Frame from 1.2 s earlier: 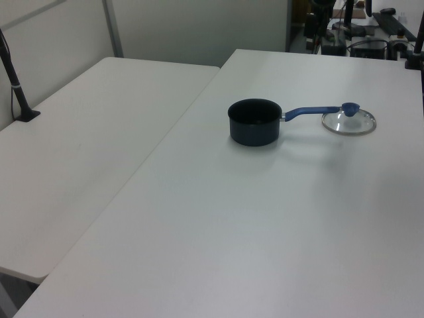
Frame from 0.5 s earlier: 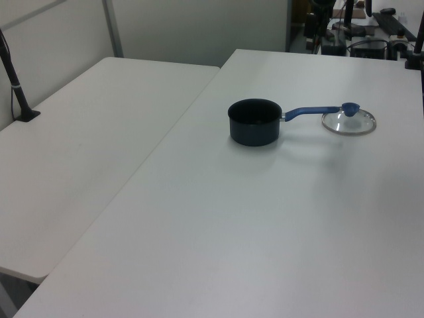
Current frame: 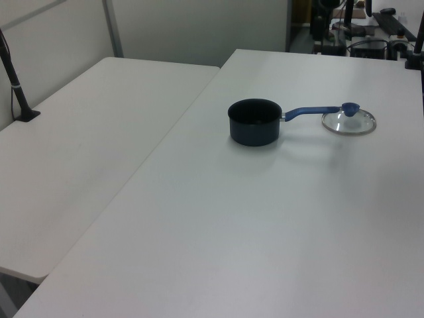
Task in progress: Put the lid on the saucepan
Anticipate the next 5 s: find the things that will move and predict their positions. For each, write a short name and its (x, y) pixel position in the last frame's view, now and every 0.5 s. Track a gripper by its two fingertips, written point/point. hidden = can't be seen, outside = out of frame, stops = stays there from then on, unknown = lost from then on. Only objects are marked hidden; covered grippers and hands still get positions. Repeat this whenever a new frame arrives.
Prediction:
glass lid with blue knob: (349, 121) (349, 121) (349, 121) (349, 121) (349, 121) (349, 121) (348, 104) (331, 75) (291, 74) (269, 88) (253, 101)
gripper: (324, 39)/(318, 53) (354, 52)/(356, 64) (358, 83)/(358, 96) (352, 94)/(349, 104) (349, 105)/(345, 114) (348, 107)/(346, 114) (349, 96)/(346, 103) (338, 58)/(332, 64) (293, 61)/(281, 66) (269, 84)/(253, 88) (261, 90)/(244, 92)

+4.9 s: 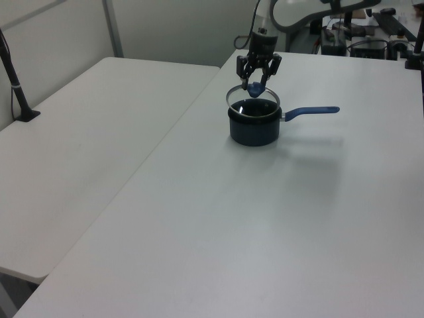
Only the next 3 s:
glass lid with blue knob: (254, 100) (252, 106) (254, 110) stops
gripper: (261, 89)/(245, 90) (259, 95)/(243, 97) (262, 98)/(244, 101) (266, 85)/(242, 89) (310, 34)/(284, 37) (332, 36)/(308, 45) (328, 31)/(317, 42)

